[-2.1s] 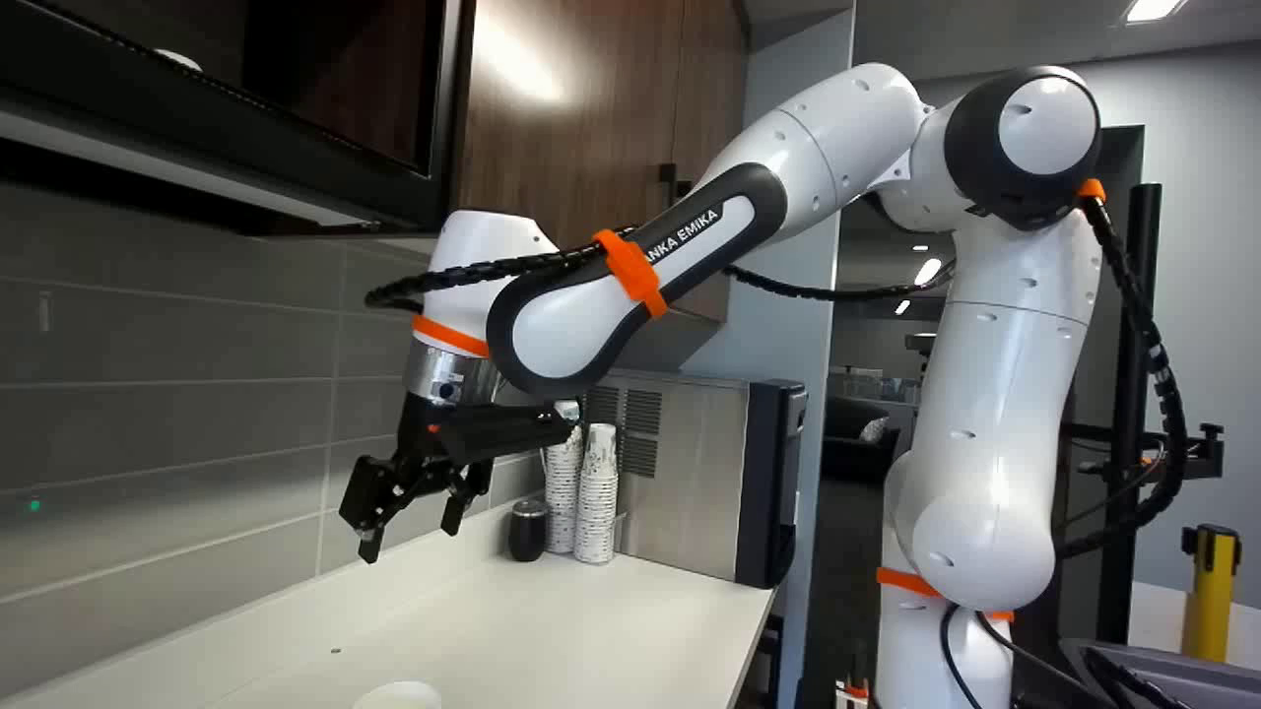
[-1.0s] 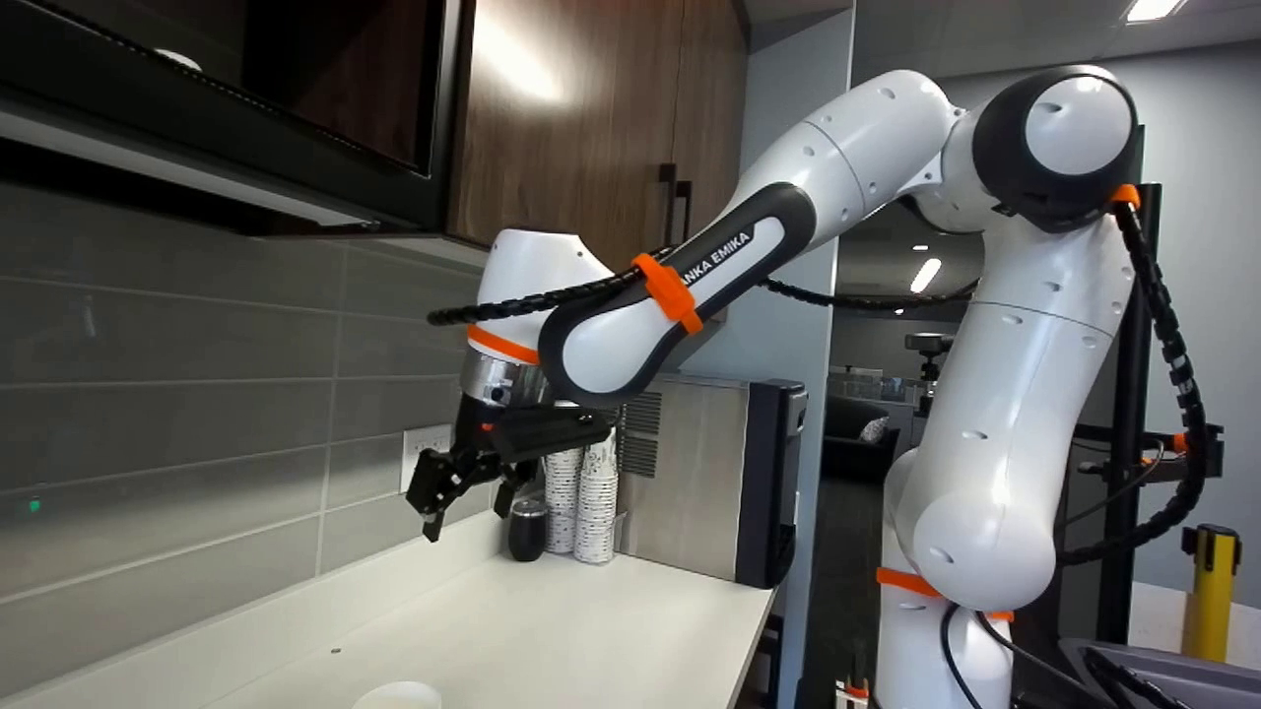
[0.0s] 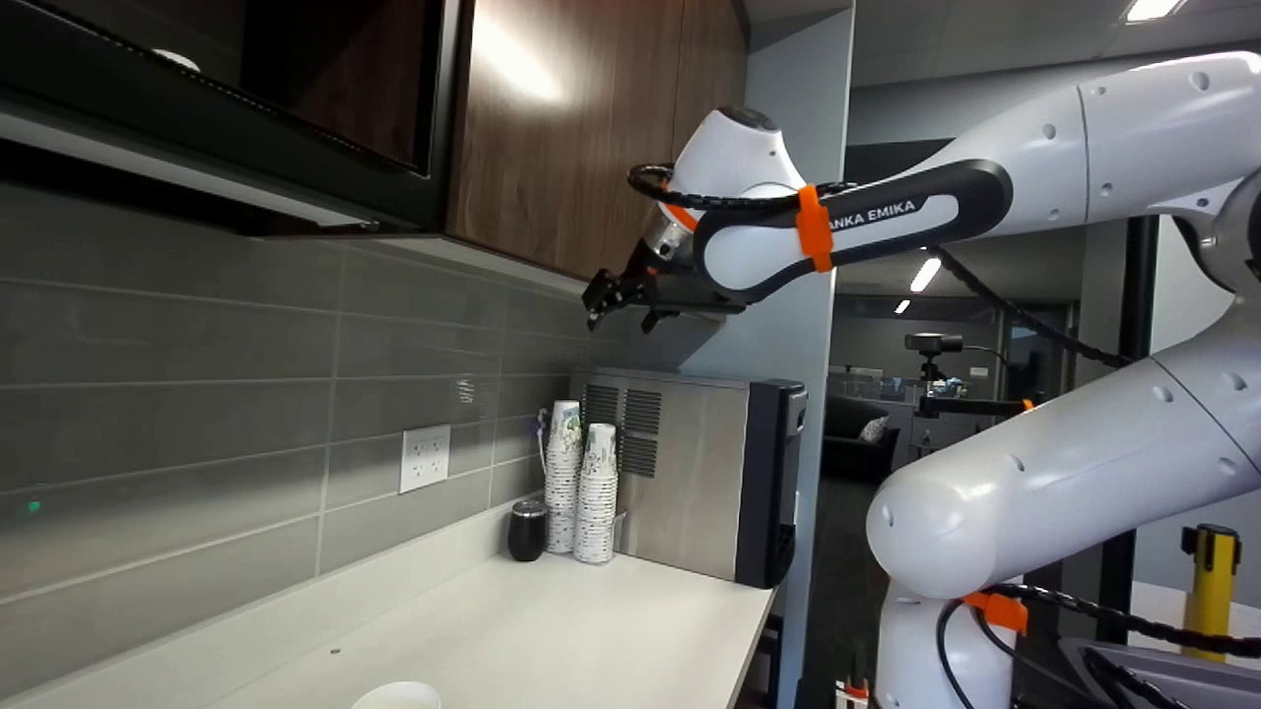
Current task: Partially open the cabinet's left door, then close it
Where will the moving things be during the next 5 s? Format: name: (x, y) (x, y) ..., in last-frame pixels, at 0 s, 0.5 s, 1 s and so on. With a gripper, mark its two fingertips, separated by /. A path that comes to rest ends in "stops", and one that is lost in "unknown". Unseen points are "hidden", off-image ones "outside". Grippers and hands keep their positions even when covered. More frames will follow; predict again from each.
brown wooden cabinet door: (571, 136) (571, 136) (571, 136) (571, 136) (571, 136) (571, 136) (575, 136) (586, 136) (596, 136) (612, 135) (628, 134)
gripper: (644, 329)/(594, 328) (683, 241)/(635, 239) (716, 210)/(668, 206) (722, 208)/(677, 205) (712, 221)/(669, 219) (704, 228)/(662, 224) (708, 233)/(667, 229) (718, 235)/(677, 233) (749, 235)/(707, 234) (791, 233)/(747, 235) (816, 232)/(770, 233)

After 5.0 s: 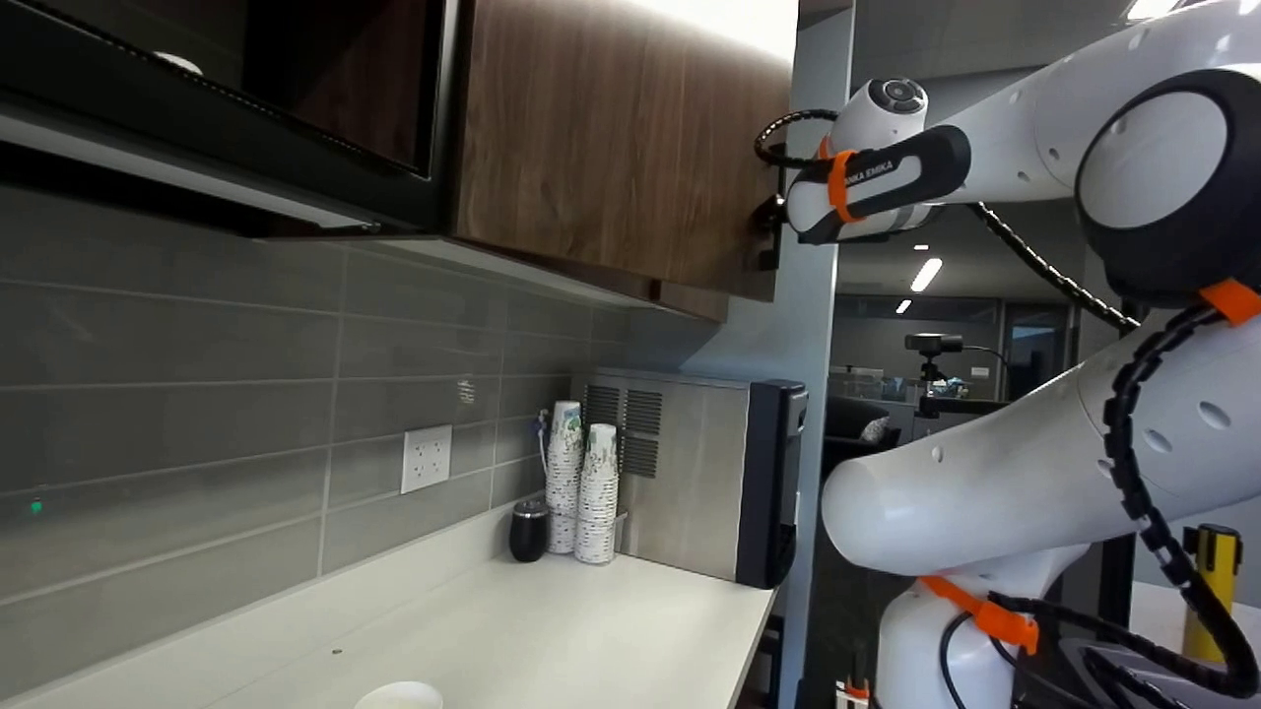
brown wooden cabinet door: (628, 134) (639, 134) (644, 134) (646, 134) (646, 134) (646, 134) (641, 134) (627, 134) (609, 134) (579, 136) (576, 136)
gripper: (816, 232)/(770, 233) (822, 239)/(779, 243) (827, 240)/(787, 245) (829, 239)/(789, 245) (830, 239)/(790, 245) (829, 239)/(789, 245) (821, 244)/(780, 246) (794, 249)/(755, 249) (763, 251)/(726, 250) (717, 241)/(681, 237) (704, 241)/(668, 235)

